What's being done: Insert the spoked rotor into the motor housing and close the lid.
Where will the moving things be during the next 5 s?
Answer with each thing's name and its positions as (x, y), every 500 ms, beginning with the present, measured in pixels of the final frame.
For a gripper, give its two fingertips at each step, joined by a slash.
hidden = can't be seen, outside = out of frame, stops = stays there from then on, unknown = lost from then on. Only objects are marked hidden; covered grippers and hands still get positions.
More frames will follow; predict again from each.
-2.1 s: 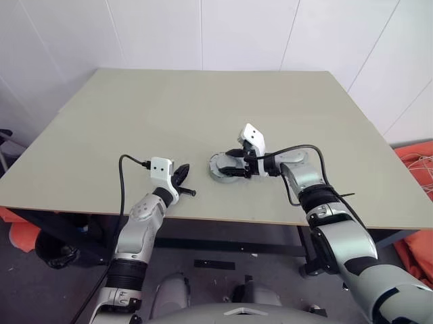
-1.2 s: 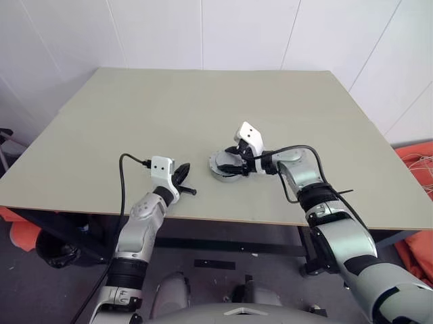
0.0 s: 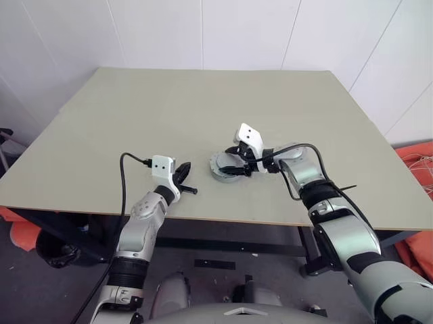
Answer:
left gripper: (189, 161)/(191, 163) (189, 162)/(191, 163) (189, 162)/(191, 163) (190, 162)/(192, 163) (190, 162)/(192, 163) (196, 156)/(198, 158) (211, 157)/(213, 159) (220, 158)/(221, 160) (223, 159)/(224, 161) (226, 159)/(227, 161) (229, 160)/(229, 162)
right gripper: (225, 151)/(219, 169) (224, 152)/(219, 170) (224, 152)/(219, 171) (224, 152)/(219, 171) (224, 152)/(220, 170) (225, 152)/(220, 170) (224, 152)/(219, 170) (223, 152)/(218, 171) (225, 152)/(220, 171) (231, 151)/(224, 172) (236, 151)/(229, 173)

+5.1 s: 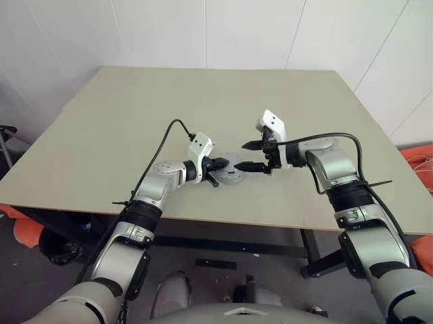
round gray housing lid: (229, 164) (231, 165) (232, 165) (231, 165) (229, 164) (227, 163) (224, 161) (224, 161) (223, 159) (223, 152) (211, 136)
round gray motor housing: (229, 169) (231, 170) (232, 170) (231, 170) (229, 169) (227, 168) (224, 166) (224, 165) (223, 164) (223, 157) (211, 141)
left gripper: (229, 160)/(229, 162) (230, 160)/(230, 162) (230, 160)/(231, 162) (229, 160)/(230, 162) (228, 160)/(229, 163) (227, 159)/(228, 161) (225, 156)/(225, 158) (225, 155)/(226, 157) (229, 154)/(229, 156) (212, 128)/(210, 136) (187, 153)/(186, 159)
right gripper: (242, 147)/(233, 166) (238, 150)/(233, 158) (237, 157)/(233, 158) (238, 164)/(232, 159) (240, 172)/(230, 161) (239, 175)/(230, 163) (235, 172)/(232, 164) (235, 171)/(232, 163) (234, 170)/(231, 163) (235, 163)/(232, 155) (224, 148)/(220, 140)

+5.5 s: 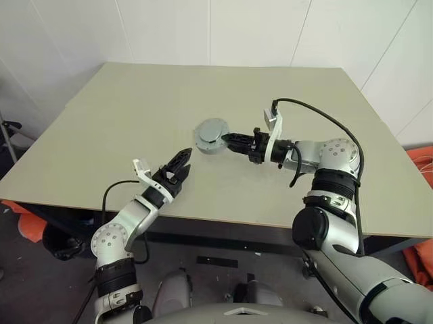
round gray housing lid: (212, 132) (203, 132) (200, 136) (200, 137) (200, 141) (170, 141) (143, 146) (129, 157) (127, 159) stops
round gray motor housing: (212, 138) (203, 138) (200, 142) (200, 142) (200, 146) (170, 146) (143, 151) (129, 161) (127, 163) stops
left gripper: (192, 148)/(191, 164) (194, 134)/(196, 153) (194, 131)/(196, 152) (195, 133)/(196, 149) (195, 137)/(196, 152) (165, 137)/(167, 151) (138, 142)/(140, 155) (123, 152)/(126, 164) (121, 146)/(124, 168) (112, 157)/(115, 178) (135, 158)/(138, 172)
right gripper: (225, 145)/(221, 137) (217, 146)/(213, 137) (214, 150)/(210, 141) (216, 148)/(212, 137) (222, 147)/(215, 129) (228, 153)/(219, 136) (230, 156)/(221, 141) (230, 158)/(221, 143) (230, 159)/(221, 143) (230, 159)/(221, 143) (234, 157)/(221, 149)

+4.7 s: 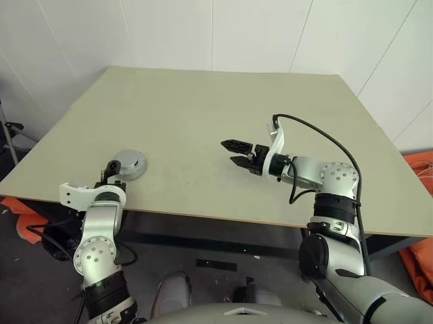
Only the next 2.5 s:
left gripper: (116, 161)/(118, 181) (148, 156)/(150, 167) (176, 158)/(178, 159) (174, 159)/(176, 160) stops
right gripper: (230, 159)/(221, 143) (237, 156)/(222, 152) (248, 154)/(227, 165) (252, 157)/(241, 163) (254, 160)/(251, 161) (252, 160)/(250, 161)

